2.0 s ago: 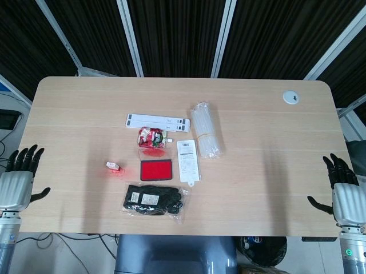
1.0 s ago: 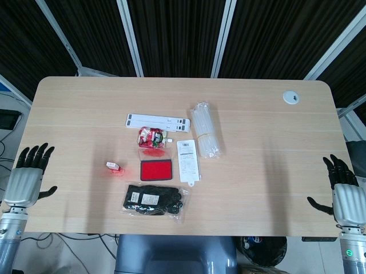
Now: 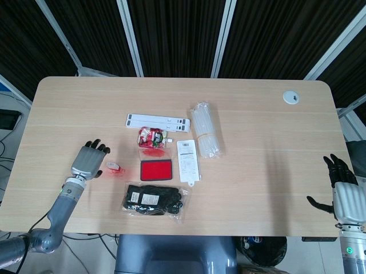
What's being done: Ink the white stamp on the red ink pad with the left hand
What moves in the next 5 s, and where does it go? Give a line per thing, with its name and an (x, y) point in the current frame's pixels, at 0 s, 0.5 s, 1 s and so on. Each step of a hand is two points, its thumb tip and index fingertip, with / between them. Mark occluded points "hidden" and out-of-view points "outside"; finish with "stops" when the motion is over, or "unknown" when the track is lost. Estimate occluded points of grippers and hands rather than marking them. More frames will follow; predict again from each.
white stamp: (113, 167) (113, 167) (113, 167) (113, 167) (115, 165) (124, 165) (136, 166) (146, 168) (150, 168) hidden hidden
left robot hand: (101, 172)/(109, 152) (109, 172)/(117, 158) (112, 172)/(117, 161) (113, 171)/(117, 163) (114, 168)/(117, 161) (122, 167)/(125, 161) (134, 169)/(138, 162) (144, 171)/(148, 164) (148, 171)/(152, 164) stops

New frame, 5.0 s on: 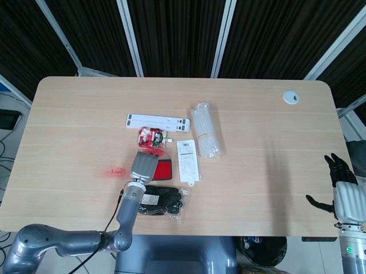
white stamp: hidden hidden hidden hidden (144, 166) (125, 165) (116, 168) stops
left robot hand: (150, 172)/(153, 165) (151, 170)/(154, 163) (151, 171)/(154, 164) (151, 171)/(155, 164) (143, 169)/(146, 162) (124, 167)/(127, 161) (115, 171)/(118, 164) (115, 173)/(119, 166) (115, 172)/(118, 165) stops

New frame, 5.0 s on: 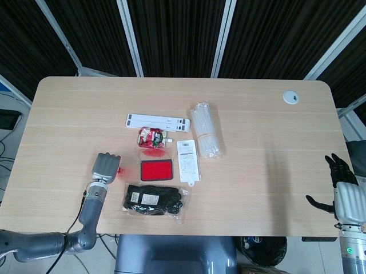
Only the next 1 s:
left robot hand: (113, 172)/(118, 163) (113, 172)/(118, 158) (109, 174)/(117, 140)

